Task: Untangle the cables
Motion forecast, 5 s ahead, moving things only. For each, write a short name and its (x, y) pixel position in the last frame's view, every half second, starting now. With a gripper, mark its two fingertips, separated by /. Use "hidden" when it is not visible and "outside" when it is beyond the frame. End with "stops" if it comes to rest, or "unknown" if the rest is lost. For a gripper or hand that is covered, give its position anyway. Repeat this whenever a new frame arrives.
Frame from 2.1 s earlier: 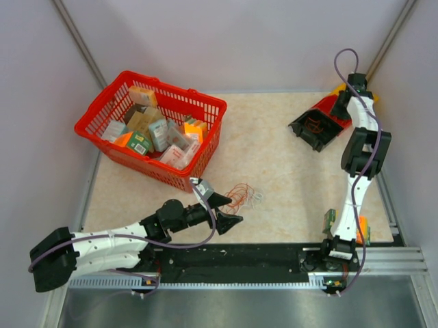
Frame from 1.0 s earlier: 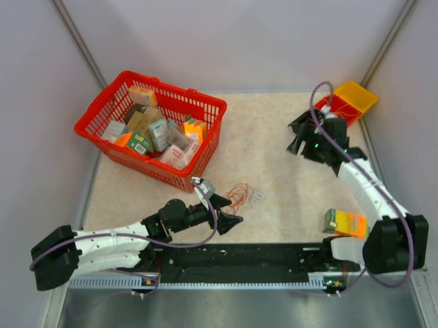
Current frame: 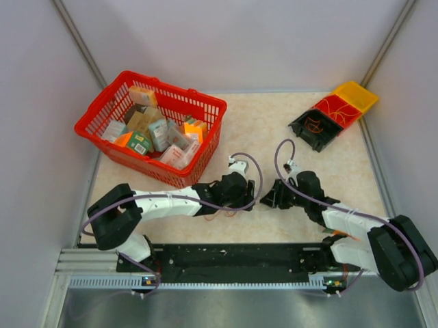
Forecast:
orange cable: (227, 208) (226, 209) (226, 212) (232, 211) (244, 204) (231, 196) (224, 192) (239, 193) (217, 207) (234, 205) (232, 194)
orange cable: (233, 204) (232, 207) (231, 211) (238, 209) (250, 201) (236, 199) (230, 200) (246, 200) (215, 210) (237, 207) (236, 193)
white cable: (256, 203) (255, 203) (251, 204) (253, 207) (266, 200) (276, 196) (278, 197) (275, 199) (275, 200) hidden hidden
white cable: (259, 204) (257, 204) (254, 204) (256, 206) (268, 199) (278, 196) (281, 197) (278, 199) (278, 200) hidden hidden
robot's left gripper: (238, 198)/(253, 202) (241, 200)/(249, 202) (245, 204)/(245, 204) (250, 205)/(250, 205) (250, 205)/(250, 205) (221, 172)/(221, 172) (196, 162)/(196, 162) (228, 166)/(228, 166) (234, 165)/(234, 165) (233, 167)/(233, 167) (229, 168)/(229, 168)
robot's right gripper: (260, 200)/(266, 200) (259, 199)/(259, 199) (265, 193)/(269, 192) (249, 207)/(253, 206) (268, 194)/(268, 194) (297, 197)/(297, 197) (294, 194)/(302, 198) (251, 205)/(263, 193) (239, 203)/(244, 194) (227, 201)/(231, 193) (236, 193)/(236, 193)

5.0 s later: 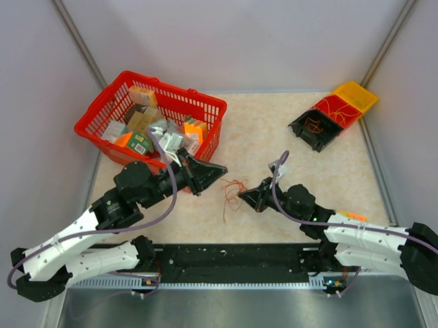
orange cable: (232, 193) (220, 185) (189, 180) (160, 181) (150, 192) (232, 195) (246, 201) (241, 213) (240, 212) stops
orange cable: (235, 191) (255, 189) (290, 185) (292, 183) (290, 186) (284, 186) (282, 187) (288, 193) hidden hidden (289, 193)
robot's left gripper: (226, 168)/(226, 168) (169, 150)/(169, 150) (69, 145)/(69, 145) (28, 146)/(28, 146) (193, 140)/(193, 140) (233, 141)/(233, 141) (242, 185)/(242, 185) (255, 211)/(256, 211) (244, 204)/(256, 210) (216, 201)/(227, 209) (218, 214)/(227, 220)
robot's right gripper: (239, 193)/(239, 193) (287, 194)/(287, 194) (311, 191)/(311, 191) (323, 193)/(323, 193) (316, 183)/(317, 183) (295, 176)/(312, 180) (268, 191)/(282, 191) (292, 175)/(315, 183) (278, 183)/(299, 186) (246, 201)/(268, 204) (235, 196)/(254, 202)

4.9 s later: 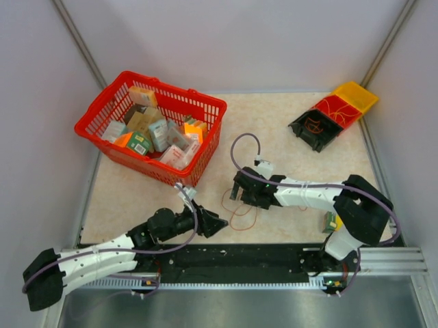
orange cable: (240, 209) (235, 210) (260, 163) (314, 111) (316, 109) (315, 120) (316, 121) stops
orange cable: (289, 193) (289, 193) (289, 193) (289, 193) (289, 193) (289, 194) (289, 194) (289, 195) (281, 194) (267, 192) (269, 199)
white cable: hidden hidden (280, 194) (280, 194) (280, 194) (280, 194) (280, 194) (280, 194) (276, 197) (269, 203) (270, 208)
white cable: hidden hidden (285, 196) (285, 196) (285, 196) (285, 196) (285, 196) (285, 196) (280, 199) (272, 203) (271, 207)
robot's left gripper: (219, 215)/(227, 221) (219, 209)/(226, 216) (219, 209)/(226, 215) (218, 208)/(226, 214) (218, 208)/(226, 214) (218, 207)/(226, 213) (218, 208)/(226, 213) (218, 214)/(227, 218) (235, 216)/(243, 222) (255, 200)/(263, 207) (266, 214)/(266, 214)
robot's right gripper: (234, 196)/(255, 202) (249, 200)/(250, 201) (277, 155)/(277, 155) (348, 84)/(348, 85) (330, 105)/(330, 105) (329, 115)/(329, 115) (317, 122)/(334, 129) (288, 179)/(302, 184) (284, 189)/(284, 189) (266, 187)/(266, 187) (263, 190)/(264, 191)

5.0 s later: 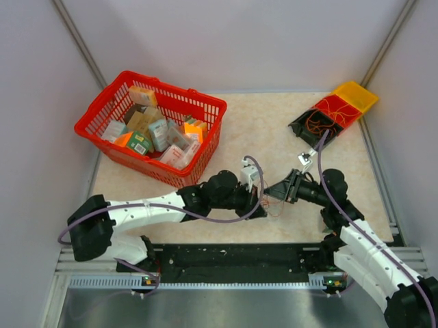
orange cable: (270, 200) (258, 185) (257, 195) (257, 207) (239, 191) (236, 197) (246, 209) (253, 207) (275, 172) (317, 118) (315, 122)
robot's left gripper: (266, 214)/(266, 214) (255, 198)/(255, 198) (249, 205)/(249, 205) (250, 216)/(250, 216) (226, 201)/(226, 201) (233, 205)/(233, 205) (243, 216)/(243, 216) (245, 216)/(247, 221) (211, 194)/(224, 207) (227, 229)/(236, 237) (232, 226)/(240, 235)
robot's right gripper: (263, 190)/(264, 191) (261, 194)/(270, 192) (263, 205)/(267, 192) (251, 205)/(252, 204) (268, 190)/(268, 190) (255, 210)/(262, 198) (249, 210)/(251, 195) (243, 206)/(243, 206) (268, 175)/(269, 175) (334, 119)/(335, 119) (323, 122)/(323, 122)

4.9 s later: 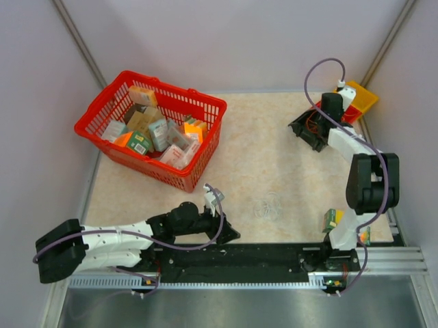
white cable: (268, 208) (268, 208) (268, 208) (267, 209) (264, 210) (255, 206) (245, 199) (239, 195) (234, 191) (226, 191) (199, 185)
white cable: (269, 206) (269, 206) (269, 206) (268, 207) (266, 209) (258, 207) (248, 205) (242, 204) (238, 203) (233, 206) (202, 213)
robot's left gripper: (231, 226)/(240, 235) (231, 226)/(240, 235) (234, 226)/(243, 235) (235, 226)/(245, 234) (236, 225)/(244, 233) (246, 207)/(256, 216) (241, 201)/(241, 201) (225, 186)/(225, 186) (228, 185)/(228, 185) (217, 180)/(217, 180) (187, 167)/(187, 167)
robot's right gripper: (326, 118)/(327, 118) (316, 131)/(318, 132) (309, 129)/(328, 137) (284, 163)/(305, 167) (265, 207)/(269, 207) (251, 198)/(251, 198) (262, 193)/(263, 193) (256, 203)/(269, 199) (241, 202)/(249, 190) (245, 188)/(245, 188) (243, 204)/(254, 194)

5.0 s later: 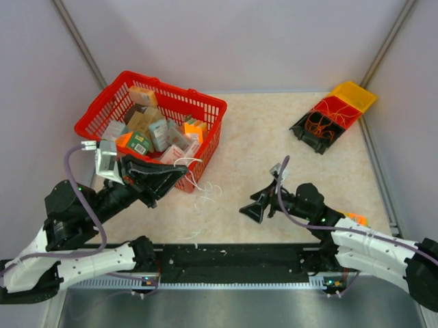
white cable: (197, 184) (205, 173) (189, 173) (175, 171) (178, 181) (238, 203) (242, 209) (242, 211) (242, 211) (273, 188) (313, 127)
white cable: (200, 213) (216, 188) (234, 188) (261, 189) (296, 201) (295, 203) (295, 203) hidden hidden (295, 203) (295, 203)
robot's left gripper: (189, 167)/(189, 167) (198, 165)/(198, 165) (180, 163)/(180, 163) (164, 164)/(164, 164) (129, 165)/(129, 165) (225, 191)/(225, 191) (231, 210)/(233, 211) (217, 219)/(229, 224) (211, 217)/(221, 220) (211, 215)/(220, 217) (218, 221)/(228, 225)
robot's right gripper: (239, 209)/(250, 196) (206, 211)/(211, 198) (254, 187)/(255, 187) (289, 189)/(289, 189) (294, 189)/(295, 190) (290, 181)/(305, 186) (257, 194)/(272, 191) (241, 209)/(258, 204) (229, 214)/(248, 207) (260, 194)/(260, 194) (328, 114)/(328, 114)

